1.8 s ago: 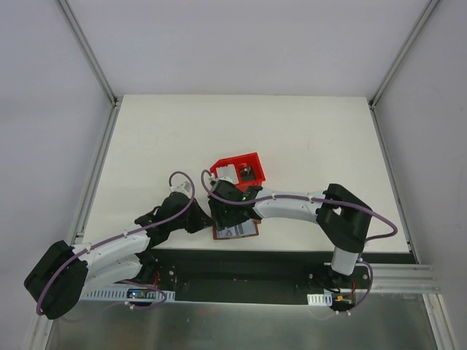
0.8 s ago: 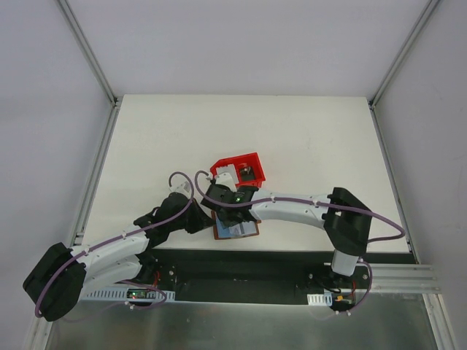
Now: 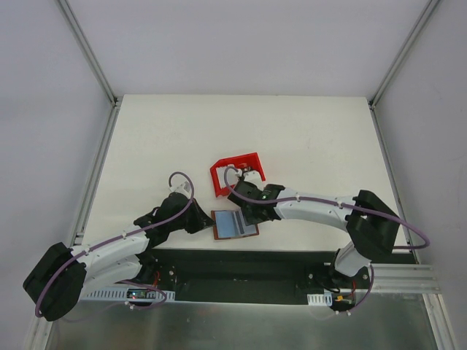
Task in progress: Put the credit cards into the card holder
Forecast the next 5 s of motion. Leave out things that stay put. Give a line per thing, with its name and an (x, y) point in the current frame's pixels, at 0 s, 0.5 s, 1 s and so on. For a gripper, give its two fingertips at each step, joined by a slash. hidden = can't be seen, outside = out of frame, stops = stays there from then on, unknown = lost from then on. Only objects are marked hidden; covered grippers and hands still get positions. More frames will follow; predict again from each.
silver credit card: (233, 174) (233, 174) (233, 174) (233, 174) (233, 174) (232, 174) (232, 174) (239, 174) (247, 175) (249, 193) (243, 210)
robot's right gripper: (251, 219)/(262, 215) (241, 195)/(256, 191) (230, 173)/(246, 170) (224, 178)/(240, 177) (224, 177)/(237, 177) (224, 174)/(234, 174) (229, 172)/(233, 172) (241, 169)/(241, 169) (249, 161)/(249, 161) (254, 198)/(254, 198) (242, 213)/(242, 213)

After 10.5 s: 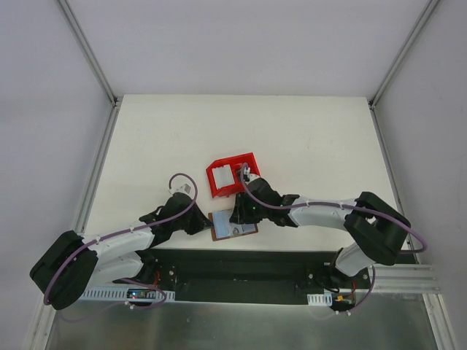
silver credit card: (233, 222) (233, 222) (227, 223) (227, 223) (227, 223) (224, 224) (224, 224) (223, 224) (224, 222) stops
robot's left gripper: (212, 224)/(213, 224) (212, 224)/(213, 224) (212, 224)/(213, 224) (212, 224)/(213, 223) (212, 224)/(213, 223) (212, 224)/(212, 224) (212, 224)/(213, 224) (212, 224)/(213, 224) (212, 220)/(213, 220) (213, 220)/(214, 220) (219, 216)/(220, 216)
robot's right gripper: (231, 220)/(238, 220) (234, 221)/(242, 219) (225, 224)/(233, 222) (223, 222)/(230, 221) (227, 221)/(235, 219) (222, 222)/(230, 220) (215, 221)/(222, 219) (225, 213)/(233, 211) (248, 216)/(260, 213) (255, 214)/(257, 213) (259, 216)/(259, 216)

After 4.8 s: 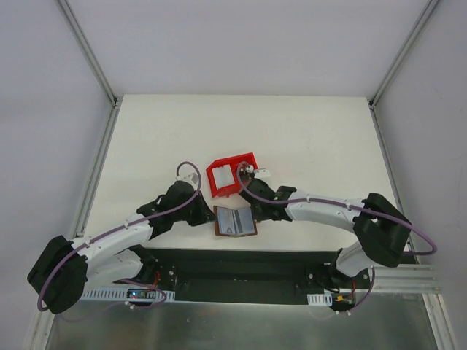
brown leather card holder: (236, 222) (242, 222) (245, 222) stops
robot's left gripper: (217, 218)/(217, 217) (231, 213)/(233, 212) (237, 219)/(251, 215) (243, 220)/(253, 217) (243, 222)/(246, 221) (232, 224)/(243, 222) stops
robot's right gripper: (258, 214)/(258, 214) (255, 218)/(255, 218) (259, 216)/(259, 216) (262, 216)/(262, 216) (258, 216)/(258, 216) (252, 217)/(252, 217) (247, 217)/(251, 217) (255, 211)/(255, 211) (255, 216)/(255, 216) (255, 218)/(256, 218) (252, 219)/(253, 219)

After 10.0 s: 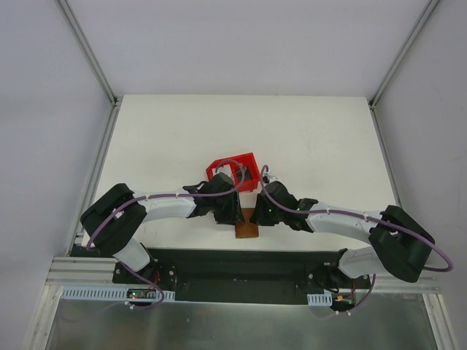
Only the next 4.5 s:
robot's left gripper: (236, 223)/(244, 221) (236, 223)/(244, 221) (236, 223)/(244, 221) (236, 223)/(244, 221) (236, 223)/(244, 221) (235, 222)/(243, 221) (234, 221)/(242, 220) (233, 221)/(242, 220) (230, 221)/(241, 219) (214, 209)/(234, 209)
robot's right gripper: (250, 221)/(252, 221) (250, 220)/(251, 220) (251, 221)/(251, 221) (251, 221)/(251, 221) (251, 221)/(251, 221) (251, 221)/(251, 221) (248, 219)/(249, 219) (246, 218)/(248, 217) (242, 216)/(247, 216) (242, 204)/(261, 202)

